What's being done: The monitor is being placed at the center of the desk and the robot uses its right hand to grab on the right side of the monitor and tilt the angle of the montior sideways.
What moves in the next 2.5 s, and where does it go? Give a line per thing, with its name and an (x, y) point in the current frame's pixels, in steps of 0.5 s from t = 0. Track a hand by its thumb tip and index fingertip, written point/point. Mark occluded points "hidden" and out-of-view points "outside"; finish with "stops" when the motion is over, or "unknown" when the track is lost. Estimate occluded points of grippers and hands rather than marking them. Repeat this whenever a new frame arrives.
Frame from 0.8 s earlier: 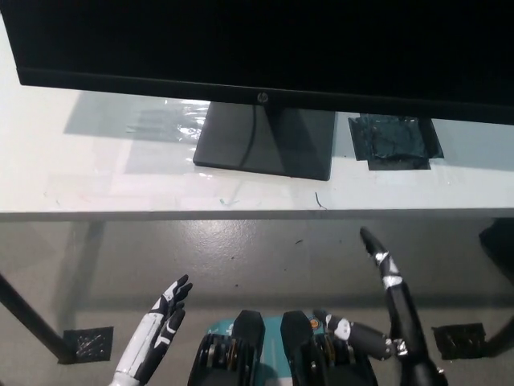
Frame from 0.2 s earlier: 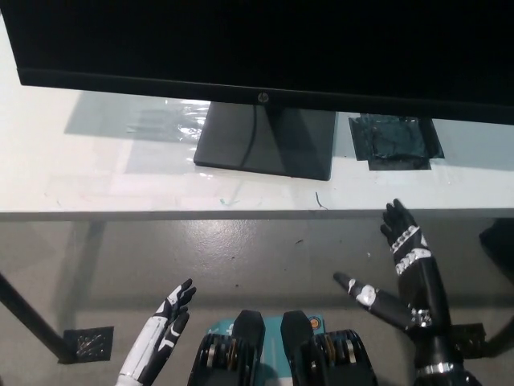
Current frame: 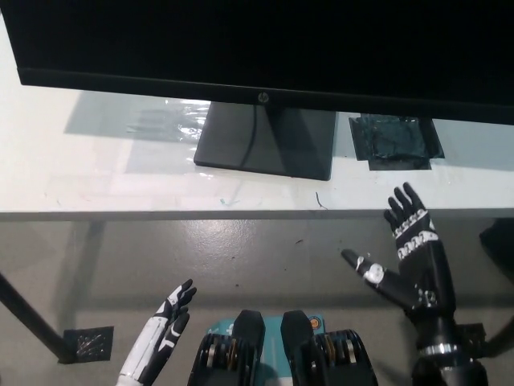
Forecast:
right robot hand: (343, 253)/(406, 183) (369, 195)/(430, 158) (397, 149)/(428, 137) (387, 107)/(391, 112) (369, 94)/(363, 105) (362, 91)/(353, 103)

